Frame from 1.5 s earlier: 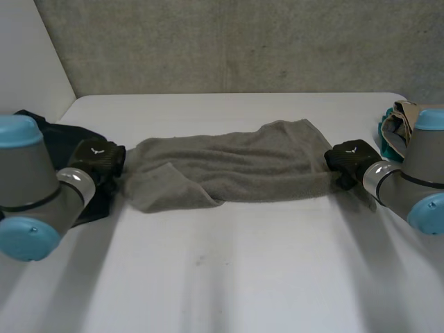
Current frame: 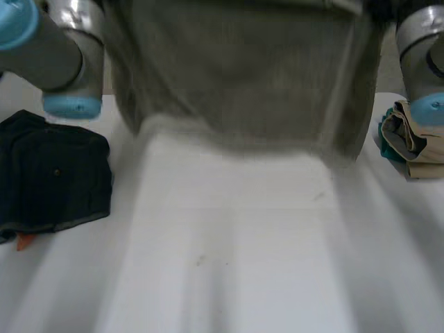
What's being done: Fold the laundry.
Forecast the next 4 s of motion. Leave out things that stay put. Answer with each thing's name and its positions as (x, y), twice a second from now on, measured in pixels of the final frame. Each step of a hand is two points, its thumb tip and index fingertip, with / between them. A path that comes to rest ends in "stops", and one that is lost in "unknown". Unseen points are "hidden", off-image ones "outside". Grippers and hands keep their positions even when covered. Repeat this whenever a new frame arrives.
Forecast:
gray towel: (245, 71) (245, 118) (244, 156) (245, 157) (246, 159) (247, 160) (248, 164) (240, 124) (233, 85)
left black-gloved robot hand: outside outside (139, 187)/(143, 176) (132, 172)/(135, 164) (126, 158)/(127, 151) (118, 152)/(119, 145) (106, 175)/(111, 169) (100, 123)/(102, 117) (93, 72)/(93, 65)
right black-gloved robot hand: (375, 17)/(369, 8) (352, 108)/(348, 97) (336, 183)/(331, 170) (343, 201)/(336, 177) (350, 219)/(340, 183) (361, 228)/(350, 188) (390, 197)/(384, 187) (389, 142)/(384, 130) (389, 87)/(384, 73)

